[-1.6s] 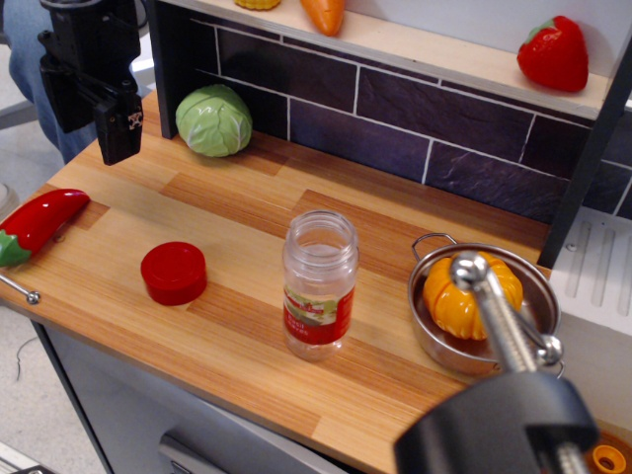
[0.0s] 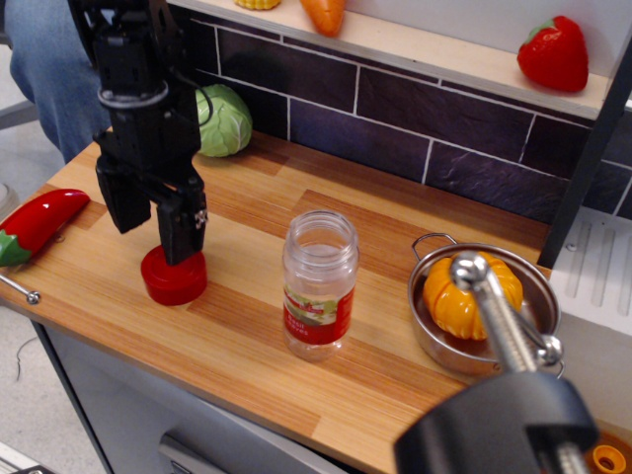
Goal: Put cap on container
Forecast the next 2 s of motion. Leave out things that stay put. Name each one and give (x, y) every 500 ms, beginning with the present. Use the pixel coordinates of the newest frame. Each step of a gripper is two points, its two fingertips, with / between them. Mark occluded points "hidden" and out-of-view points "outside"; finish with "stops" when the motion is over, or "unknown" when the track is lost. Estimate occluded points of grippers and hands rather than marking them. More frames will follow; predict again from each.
red cap: (174, 274) (174, 271) (175, 268) (236, 205) (311, 198)
black robot gripper: (136, 226)/(181, 258) (145, 241)/(189, 273) (154, 257)/(196, 287) (207, 199)/(266, 227) (275, 195)/(346, 224)

